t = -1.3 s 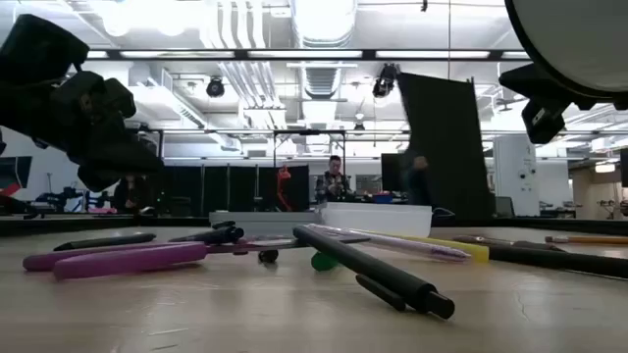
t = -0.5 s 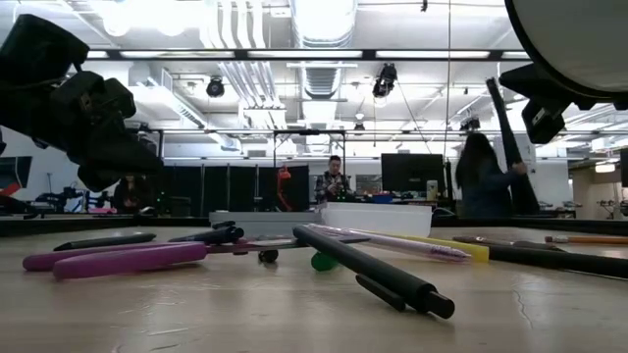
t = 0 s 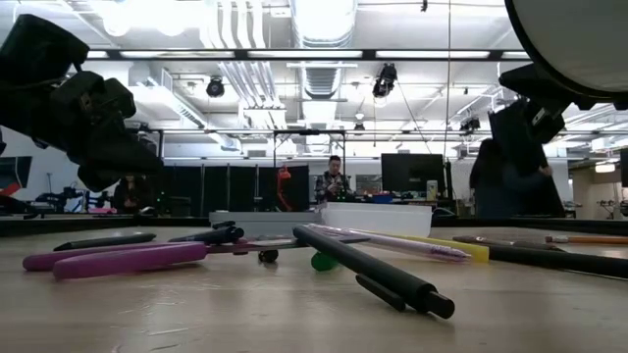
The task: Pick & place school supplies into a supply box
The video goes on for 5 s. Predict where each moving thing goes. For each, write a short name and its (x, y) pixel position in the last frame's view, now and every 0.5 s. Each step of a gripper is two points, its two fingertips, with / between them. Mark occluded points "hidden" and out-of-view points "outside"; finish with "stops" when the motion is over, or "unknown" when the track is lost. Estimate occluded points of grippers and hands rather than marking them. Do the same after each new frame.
orange pencil: (593, 239) (593, 239) (593, 239) (593, 239) (593, 239) (593, 239) (593, 239) (593, 239) (593, 239) (585, 233) (517, 195)
robot's left gripper: (157, 184)/(156, 180) (157, 184)/(156, 180) (157, 184)/(156, 180) (169, 155)/(172, 147) (173, 151)/(174, 144) (174, 152)/(176, 145) (177, 154)/(179, 147) (176, 158)/(178, 151) stops
robot's right gripper: (501, 80)/(501, 80) (501, 80)/(501, 80) (501, 67)/(501, 67) outside (433, 42)/(433, 42) (470, 119)/(477, 124) (536, 179)/(546, 179) (625, 219)/(618, 214) outside/(622, 246) (626, 257)/(625, 256) (462, 158)/(462, 158)

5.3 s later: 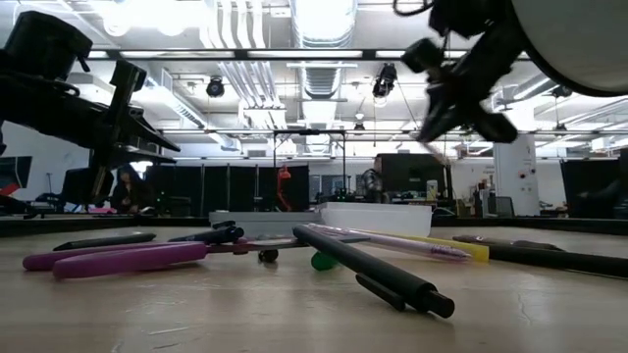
orange pencil: (433, 150) (370, 183) hidden hidden hidden hidden hidden hidden hidden hidden hidden
robot's left gripper: (175, 161)/(178, 154) (176, 158)/(179, 151) (177, 156)/(179, 150) (177, 155)/(180, 148) (178, 154)/(180, 148) (157, 143)/(158, 138) (151, 154)/(156, 143) (147, 120)/(143, 105) (153, 138)/(147, 123) (128, 212)/(115, 216) (132, 259)/(120, 267)
robot's right gripper: (412, 143)/(412, 143) (341, 181)/(341, 181) (329, 214)/(329, 214) (335, 213)/(342, 217) (331, 141)/(335, 150) (350, 156)/(353, 160) (356, 153)/(361, 158) (411, 150)/(413, 154) (410, 91)/(411, 95) (431, 115)/(431, 118) (442, 132)/(441, 133)

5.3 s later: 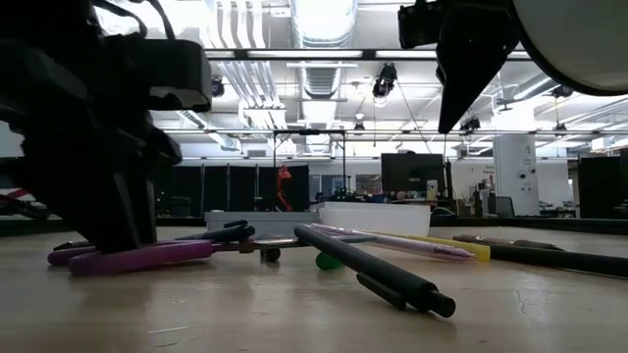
purple scissors: (182, 252) (141, 114) (232, 35) (322, 105) (344, 153) (351, 187) (356, 207) (369, 197) (361, 211) (365, 211) (380, 212)
black pen: (218, 234) (215, 192) (236, 226) (241, 236) stops
black pen with logo: (374, 270) (422, 294) (446, 295) stops
light pink pen: (394, 242) (381, 244) (394, 247) stops
green marker: (330, 259) (291, 273) stops
grey marker with black cap: (271, 253) (246, 241) (263, 248) (268, 250) stops
robot's left gripper: (146, 270)/(135, 275) (103, 125)/(96, 115) outside (327, 116)/(330, 111) (374, 173)/(379, 169) (349, 207)/(354, 204) (347, 214)/(357, 208) (372, 188)/(376, 184) (339, 198)/(343, 197) (346, 210)/(350, 209) (376, 200)/(380, 198)
robot's right gripper: (442, 132)/(441, 133) (439, 131)/(440, 132) (432, 92)/(439, 96) (442, 44)/(450, 50) (459, 67)/(467, 73) (468, 87)/(477, 92) (467, 87)/(475, 91) (468, 88)/(476, 92) (458, 94)/(466, 97) (454, 97)/(462, 101) (455, 102)/(463, 105)

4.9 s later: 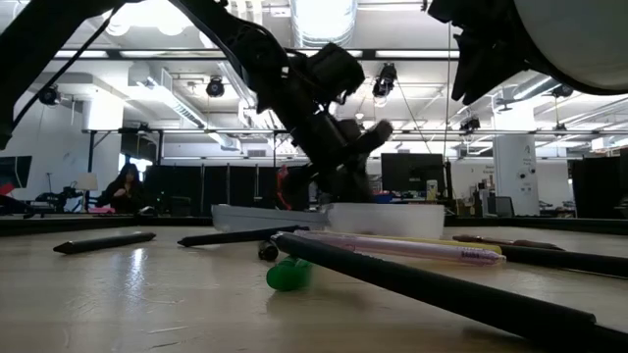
purple scissors: (380, 212) (383, 212) (383, 212) (383, 212) (387, 212) (402, 214) (405, 212) (411, 198) (415, 209) (426, 227) (436, 230)
translucent supply box with grey lid: (335, 221) (337, 221) (337, 221) (337, 221) (341, 221) (358, 221) (361, 221) (362, 222) (363, 222) (369, 222) (375, 222)
robot's left gripper: (371, 205)/(374, 203) (368, 192)/(372, 190) (316, 174)/(321, 172) (251, 138)/(253, 133) (226, 128)/(227, 125) (222, 132)/(224, 129) stops
robot's right gripper: (455, 101)/(463, 104) (458, 104)/(467, 108) (405, 124)/(420, 134) (360, 185)/(386, 193) (341, 215)/(370, 220) (384, 218)/(396, 217) (390, 216)/(397, 215) (388, 189)/(392, 188) (385, 195)/(389, 195) (387, 217)/(391, 217) (386, 217)/(397, 217)

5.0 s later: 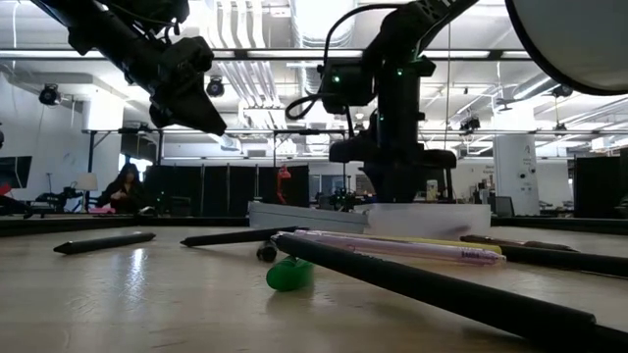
black pen: (105, 242) (105, 242) (105, 242) (105, 242) (105, 242) (104, 242) (141, 232) (237, 210) (333, 188) (391, 175) hidden
robot's left gripper: (223, 133)/(225, 129) (221, 135)/(223, 131) (192, 159)/(197, 154) (128, 196)/(136, 193) (116, 228)/(141, 225) (116, 248)/(132, 249) (170, 225)/(171, 225) (305, 115)/(305, 114) (390, 165)/(391, 164) (390, 183)/(392, 181) (379, 198)/(388, 190)
robot's right gripper: (386, 217)/(397, 217) (376, 159)/(391, 162) (429, 163)/(440, 166) (450, 172)/(461, 171) (456, 174)/(467, 173) (455, 174)/(468, 173) (452, 140)/(469, 144) (471, 127)/(489, 133) (470, 128)/(487, 133) (480, 131)/(496, 136) (478, 131)/(495, 135)

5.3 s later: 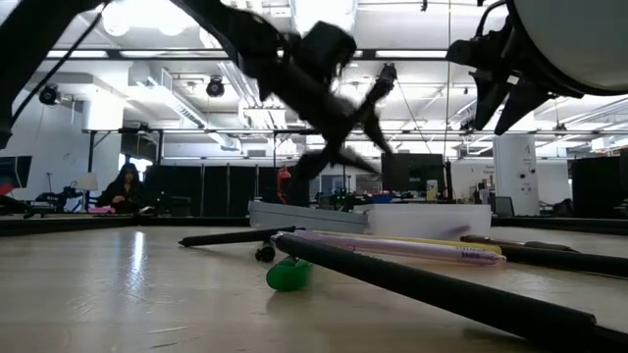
black pen: (243, 236) (243, 236) (243, 236) (244, 236) (249, 236) (242, 233) (243, 209) (277, 153) (332, 106) (380, 140) hidden
robot's left gripper: (386, 169)/(397, 157) (335, 118)/(342, 107) (273, 162)/(274, 156) (223, 209)/(205, 208) (243, 248)/(226, 250) (245, 248)/(243, 248) (245, 202)/(243, 201) (233, 177)/(233, 175) (352, 80)/(353, 77) (383, 157)/(384, 154) (382, 167)/(391, 156)
robot's right gripper: (479, 131)/(495, 135) (479, 131)/(492, 134) (490, 138)/(503, 142) (495, 154)/(506, 156) (499, 161)/(510, 162) (504, 161)/(514, 163) (483, 157)/(489, 158) (473, 132)/(482, 136) (485, 103)/(495, 109) (474, 110)/(484, 115) (483, 117)/(493, 122)

